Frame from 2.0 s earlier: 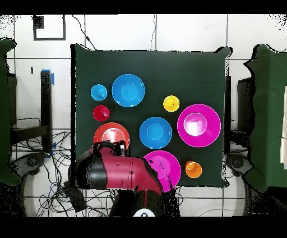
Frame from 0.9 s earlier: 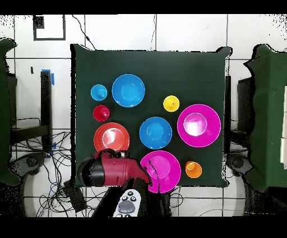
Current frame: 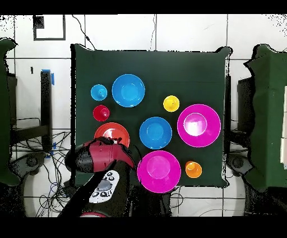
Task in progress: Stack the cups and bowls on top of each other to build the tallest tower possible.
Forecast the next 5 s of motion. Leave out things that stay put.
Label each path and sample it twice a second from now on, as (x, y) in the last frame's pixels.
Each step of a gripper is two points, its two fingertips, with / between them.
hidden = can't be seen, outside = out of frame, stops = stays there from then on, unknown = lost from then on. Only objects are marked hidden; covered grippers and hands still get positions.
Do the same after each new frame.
gripper: (110, 139)/(119, 139) (116, 128)/(124, 128) (116, 120)/(124, 120) (116, 112)/(125, 113) (121, 105)/(130, 107) (127, 102)/(135, 105) (130, 102)/(137, 105) (132, 104)/(139, 108) (132, 105)/(139, 109) (131, 102)/(139, 106) (130, 99)/(138, 103)

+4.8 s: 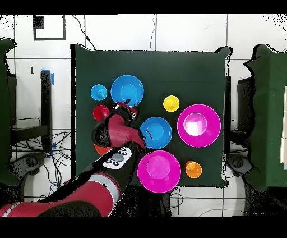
blue bowl: (127, 91) (127, 91) (127, 91) (127, 91) (127, 92) (127, 92) (126, 92) (128, 92) (139, 92) (150, 86) (150, 83)
gripper: (130, 99)/(138, 103) (132, 99)/(139, 103) (131, 99)/(139, 103) (130, 99)/(138, 103) (131, 102)/(138, 106) (135, 104)/(136, 105) (136, 102)/(137, 103) (140, 101)/(140, 102) (157, 100)/(157, 100) (162, 94)/(162, 94) (161, 92)/(161, 92)

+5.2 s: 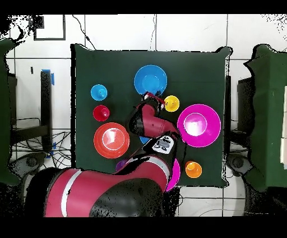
blue bowl: (150, 81) (147, 79) (142, 79) (137, 79) (137, 79) (137, 80) (137, 80) (137, 80) (138, 81) (140, 82) (143, 87)
gripper: (160, 92)/(160, 92) (157, 90)/(157, 90) (151, 90)/(151, 90) (147, 91)/(147, 91) (147, 91)/(147, 91) (146, 91)/(146, 91) (147, 91)/(147, 91) (147, 91)/(147, 91) (148, 92)/(148, 92) (150, 94)/(150, 94) (149, 94)/(154, 98)

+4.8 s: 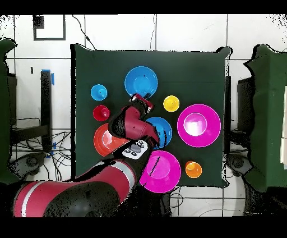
blue bowl: (141, 83) (146, 93) (146, 96) (146, 97) (149, 90) stops
blue printed cloth: hidden hidden hidden hidden hidden hidden hidden (28, 118) (47, 116) (59, 115) (59, 115)
gripper: (151, 94)/(151, 94) (149, 99)/(155, 104) (152, 101)/(158, 106) (152, 107)/(158, 112) (150, 103)/(157, 108) (150, 101)/(157, 107) (150, 102)/(156, 107) (150, 103)/(157, 108) (153, 103)/(159, 108) (155, 104)/(162, 110) (162, 107)/(169, 112)

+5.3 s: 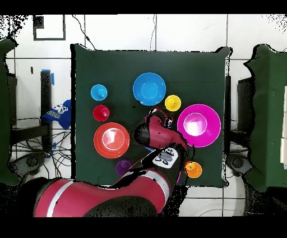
gripper: (166, 107)/(173, 112) (167, 104)/(174, 109) (166, 103)/(172, 108) (159, 103)/(166, 108) (158, 98)/(165, 103) (158, 90)/(165, 95) (158, 84)/(166, 89) (160, 87)/(167, 92) (162, 93)/(169, 98) (162, 94)/(169, 98) (166, 94)/(166, 94)

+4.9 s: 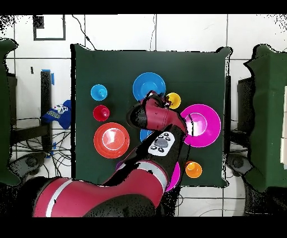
blue bowl: (149, 89) (149, 89) (149, 89) (149, 89) (149, 89) (149, 89) (150, 89) (152, 89) (156, 91) (154, 90) (153, 90)
gripper: (164, 93)/(167, 95) (166, 94)/(166, 94) (166, 94)/(166, 94) (162, 91)/(170, 96) (164, 91)/(171, 96) (165, 94)/(172, 99) (165, 95)/(172, 99) (166, 98)/(172, 101) (169, 100)/(169, 100) (169, 96)/(169, 96) (166, 96)/(166, 96)

